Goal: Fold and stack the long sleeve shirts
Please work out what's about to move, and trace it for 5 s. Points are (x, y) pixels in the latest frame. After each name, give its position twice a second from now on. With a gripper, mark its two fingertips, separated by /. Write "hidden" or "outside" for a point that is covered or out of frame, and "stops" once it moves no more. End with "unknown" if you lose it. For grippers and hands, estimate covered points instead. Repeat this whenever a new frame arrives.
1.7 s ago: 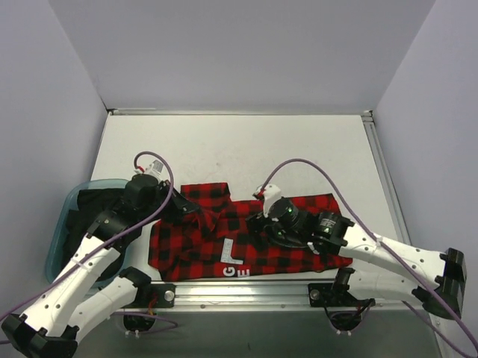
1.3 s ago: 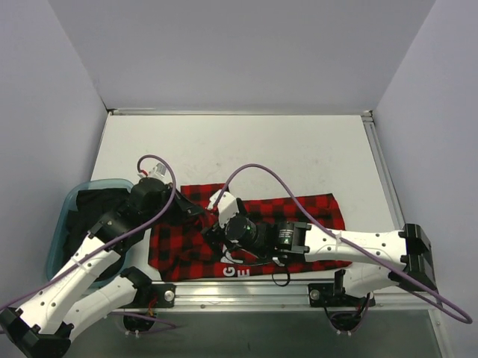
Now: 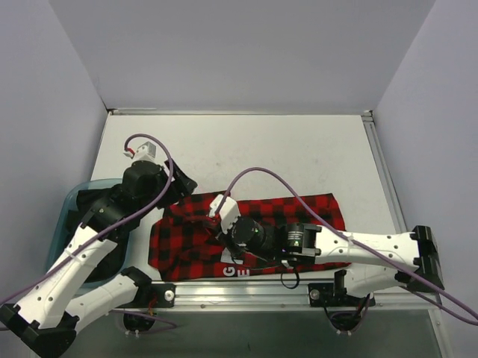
left gripper: (196, 183)/(184, 199) (187, 191)/(175, 201) (190, 209)/(173, 215) (194, 211)/(172, 217) (195, 211)/(172, 219) (195, 212)/(172, 219) (195, 212)/(172, 219) (199, 207)/(180, 215) (199, 224)/(181, 229) (198, 232)/(179, 236) (199, 233)/(179, 238)
right gripper: (213, 232)/(217, 236) (233, 265)/(237, 269) (250, 291)/(254, 295) (251, 294)/(254, 297) (251, 270)/(254, 273) (264, 241)/(268, 244) (287, 220)/(291, 222) (293, 213)/(297, 215) (299, 212)/(303, 214) (305, 208)/(309, 211) (313, 203)/(317, 205)

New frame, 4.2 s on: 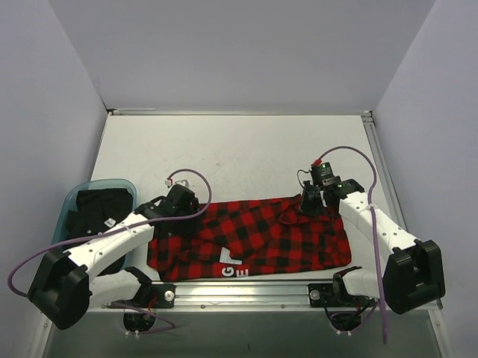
red and black plaid shirt: (248, 238) (248, 237) (248, 236) (248, 237) (248, 237) (248, 237) (247, 237) (248, 228) (248, 216) (247, 209) (244, 205)
left gripper: (197, 230)/(179, 235) (198, 232)/(179, 237) (199, 233)/(179, 238) (204, 221)/(186, 227) (222, 231)/(204, 234) (222, 244)/(204, 244) (209, 238)/(185, 246) (215, 205)/(194, 211) (226, 165)/(209, 168) (234, 158)/(216, 160) (239, 172)/(219, 175)
right gripper: (300, 212)/(304, 214) (308, 206)/(312, 209) (315, 204)/(319, 207) (311, 206)/(322, 210) (299, 214)/(312, 221) (295, 220)/(308, 228) (282, 226)/(297, 230) (261, 225)/(276, 230) (239, 223)/(254, 230) (236, 230)/(253, 235) (246, 242)/(267, 243)

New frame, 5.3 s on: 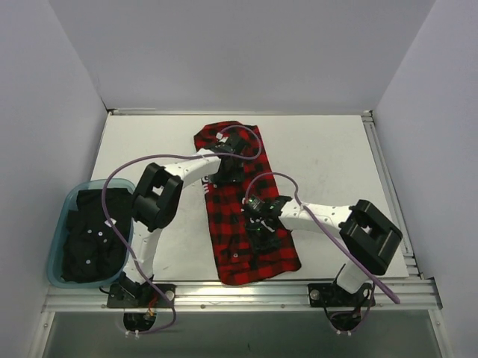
red and black plaid shirt: (243, 203) (237, 191) (235, 186) (236, 187) (240, 190) stops
left gripper: (242, 180)/(220, 183) (227, 167)/(209, 172) (211, 207)/(198, 214) (208, 235)/(191, 241) (201, 228)/(185, 236) (188, 212)/(173, 217) (179, 210)/(165, 216) (178, 210)/(164, 216) (179, 210)/(165, 216) (185, 212)/(171, 219) (211, 228)/(194, 234)
right gripper: (252, 250)/(275, 248) (252, 226)/(268, 228) (259, 202)/(272, 208) (246, 210)/(259, 214) (248, 218)/(263, 220) (254, 221)/(268, 223) (255, 223)/(270, 225) (254, 220)/(268, 222) (255, 222)/(270, 224) (253, 222)/(270, 224) (253, 217)/(268, 221)

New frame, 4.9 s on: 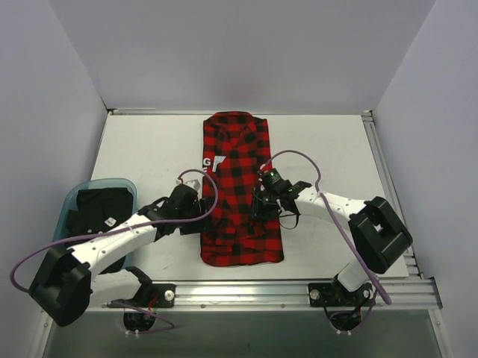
red and black plaid shirt: (240, 190) (240, 190) (240, 190) (240, 190) (240, 192) (241, 198) (240, 175) (240, 168) stops
left gripper: (210, 227)/(193, 233) (215, 236)/(197, 242) (209, 250)/(190, 258) (214, 254)/(200, 263) (209, 258)/(205, 262) (207, 258)/(204, 261) (208, 199)/(205, 202) (210, 179)/(207, 182) (212, 172)/(208, 176) (213, 164)/(208, 169) (205, 149)/(192, 158)
right gripper: (252, 217)/(267, 220) (257, 220)/(273, 224) (275, 237)/(291, 246) (271, 244)/(286, 253) (278, 250)/(282, 253) (277, 250)/(281, 253) (272, 198)/(276, 200) (270, 178)/(274, 182) (269, 170)/(273, 174) (267, 163)/(273, 168) (264, 167)/(274, 170)

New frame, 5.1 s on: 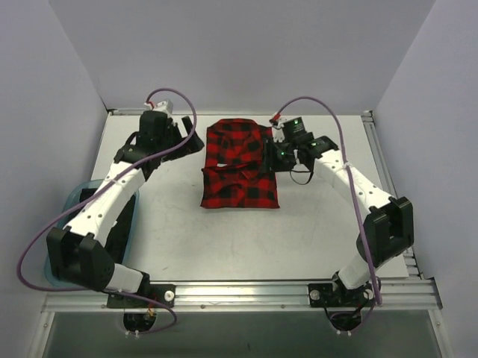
left gripper: (203, 145)/(188, 154) (193, 179)/(179, 185) (191, 180)/(177, 186) (176, 175)/(160, 184) (165, 172)/(148, 183) (164, 172)/(148, 183) (163, 172)/(147, 183) (166, 174)/(150, 184) (208, 179)/(193, 188) (222, 185)/(207, 192) (222, 190)/(208, 197)
right gripper: (264, 168)/(275, 171) (252, 180)/(260, 183) (251, 158)/(258, 160) (215, 166)/(228, 177) (189, 173)/(206, 191) (196, 178)/(208, 190) (203, 184)/(209, 189) (218, 151)/(228, 159) (239, 164)/(253, 170) (250, 172)/(265, 179) (256, 173)/(272, 184)

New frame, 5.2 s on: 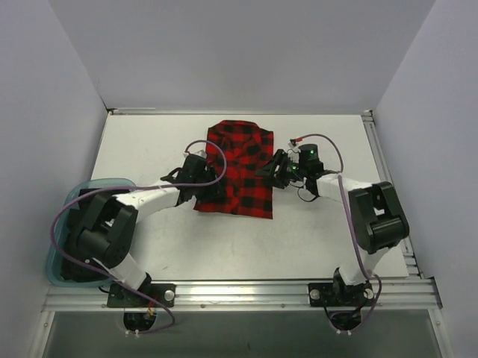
red and black plaid shirt: (238, 170) (238, 171) (239, 170) (239, 170) (239, 170) (239, 170) (239, 170) (239, 169) (240, 169) (237, 189) (236, 198)
left gripper: (223, 192)/(208, 199) (212, 206)/(199, 215) (211, 205)/(197, 215) (214, 199)/(200, 208) (212, 195)/(198, 205) (217, 174)/(203, 184) (219, 161)/(205, 172) (211, 173)/(197, 183) (211, 197)/(202, 203) (241, 240)/(237, 243) (228, 207)/(215, 216)
right gripper: (258, 173)/(274, 186) (241, 189)/(259, 196) (255, 195)/(272, 205) (246, 201)/(264, 208) (256, 197)/(273, 204) (255, 174)/(271, 184) (257, 167)/(273, 176) (252, 183)/(267, 190) (252, 203)/(262, 206) (291, 201)/(295, 204) (278, 198)/(291, 205)

